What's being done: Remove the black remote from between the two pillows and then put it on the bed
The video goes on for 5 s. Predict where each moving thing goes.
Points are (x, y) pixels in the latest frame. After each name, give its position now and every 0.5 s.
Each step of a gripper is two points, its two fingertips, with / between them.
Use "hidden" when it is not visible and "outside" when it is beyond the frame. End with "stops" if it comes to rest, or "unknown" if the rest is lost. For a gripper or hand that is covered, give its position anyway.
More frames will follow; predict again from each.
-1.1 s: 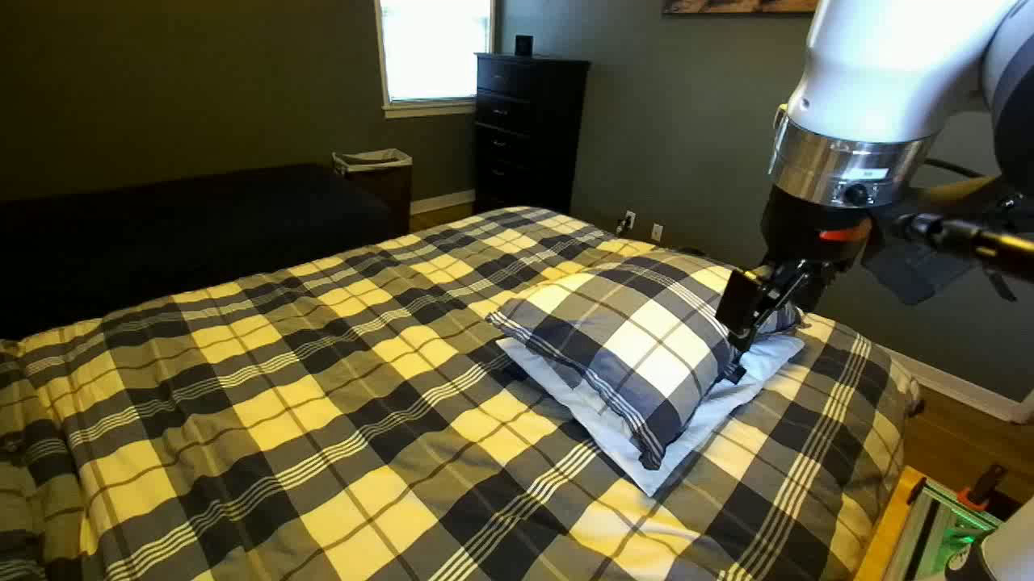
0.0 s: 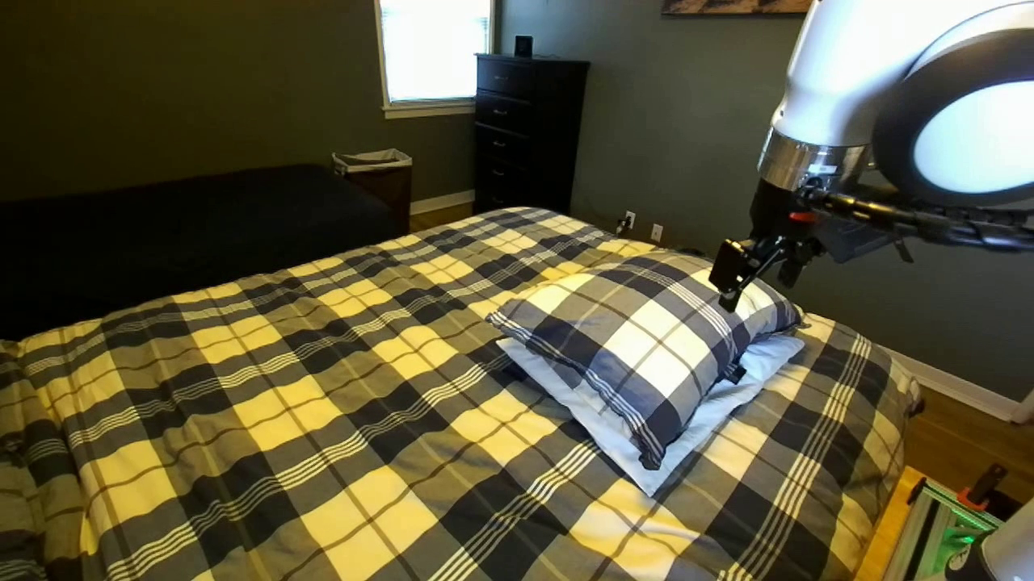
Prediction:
gripper: (781, 283)/(729, 306) (764, 290)/(723, 305) (777, 294)/(740, 309) (780, 303)/(747, 321) (784, 300)/(766, 330) (792, 310)/(776, 337) (808, 327)/(791, 352) (808, 336)/(791, 360) (801, 346)/(785, 370) (785, 360)/(766, 381) (777, 363)/(757, 381)

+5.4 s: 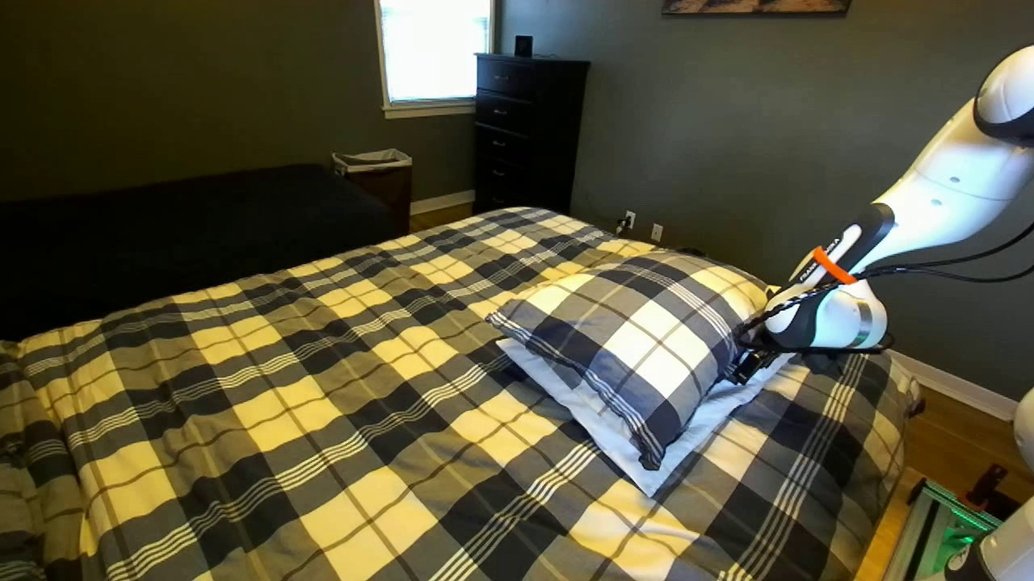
black remote: (721, 363) (721, 363) (721, 363) (723, 368) (743, 375) (774, 379) (786, 384) (799, 387) (800, 390) (787, 409) (784, 413)
gripper: (762, 366)/(742, 382) (747, 363)/(726, 379) (736, 369)/(721, 382) (737, 375)/(725, 385) (760, 384)/(745, 393) (800, 391)/(781, 397) (817, 402)/(793, 404) (826, 405)/(798, 404) (822, 408)/(792, 406) (815, 409)/(781, 404) (814, 395)/(767, 389)

